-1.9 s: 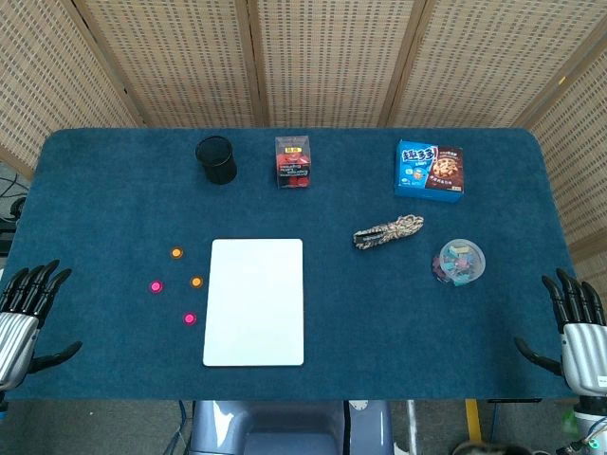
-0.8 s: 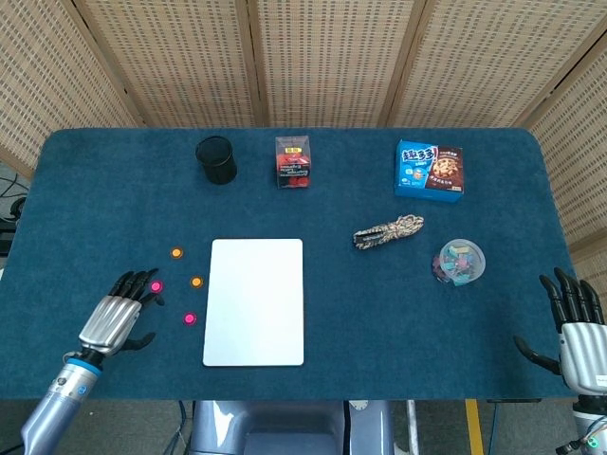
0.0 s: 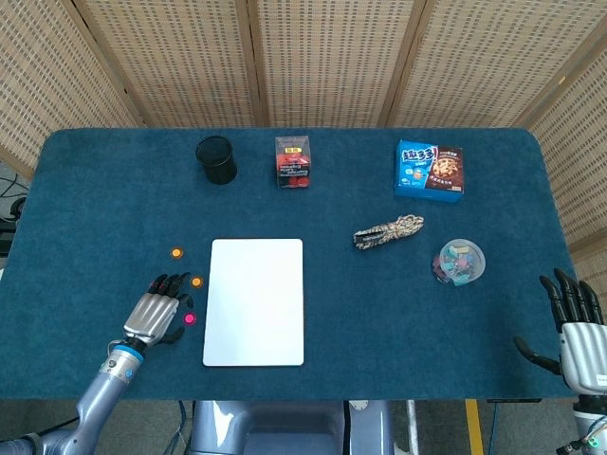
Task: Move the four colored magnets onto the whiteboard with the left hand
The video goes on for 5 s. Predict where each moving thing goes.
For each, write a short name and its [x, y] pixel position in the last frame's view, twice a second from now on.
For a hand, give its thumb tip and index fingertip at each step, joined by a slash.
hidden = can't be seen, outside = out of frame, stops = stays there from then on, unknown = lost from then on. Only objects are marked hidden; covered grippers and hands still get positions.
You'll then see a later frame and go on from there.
pink round magnet: [190, 318] [190, 318] [189, 314] [225, 320] stops
orange round magnet: [196, 282] [196, 282] [196, 282] [196, 282] [196, 282] [196, 282] [196, 282] [196, 283] [221, 286] stops
left robot hand: [183, 329]/[192, 306] [190, 328]/[197, 307] [188, 323]/[194, 308] [220, 334]/[237, 294] [193, 299]/[202, 272] [191, 292]/[197, 268] [193, 293]/[198, 275] [193, 291]/[196, 278] [211, 289]/[217, 266] [184, 268]/[190, 237] [166, 265]/[170, 242]

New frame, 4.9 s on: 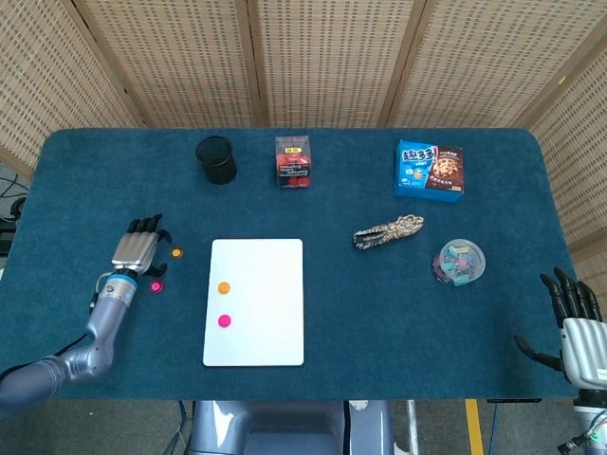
orange round magnet: [176, 252] [176, 255] [185, 257] [221, 270] [246, 285] stops
pink round magnet: [156, 286] [156, 286] [156, 286] [156, 286] [156, 286] [156, 286] [156, 286] [156, 286] [155, 287] [160, 289] [194, 296]
left robot hand: [165, 265]/[170, 241] [170, 264]/[173, 247] [183, 265]/[184, 251] [219, 277]/[221, 263] [227, 288]/[235, 250] [181, 292]/[188, 253] [145, 297]/[149, 272] [150, 297]/[154, 276] [153, 297]/[157, 280] [158, 297]/[161, 282] [191, 304]/[195, 289]

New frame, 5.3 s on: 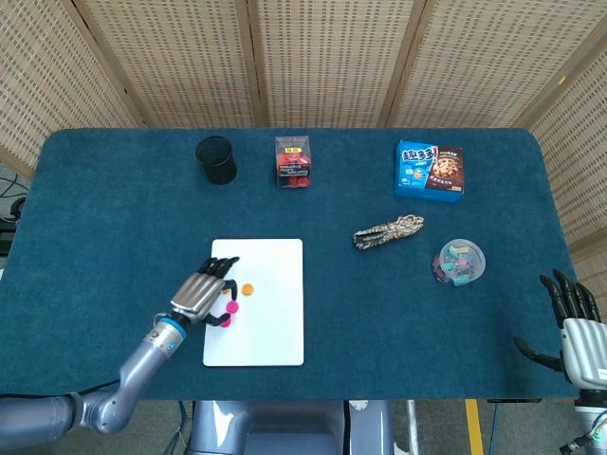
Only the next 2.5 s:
pink round magnet: [232, 307] [251, 318] [250, 322] stops
left robot hand: [230, 315]/[234, 300] [248, 325]/[253, 311] [247, 330]/[252, 316] [247, 329]/[252, 313] [242, 327]/[253, 296] [222, 319]/[239, 255]

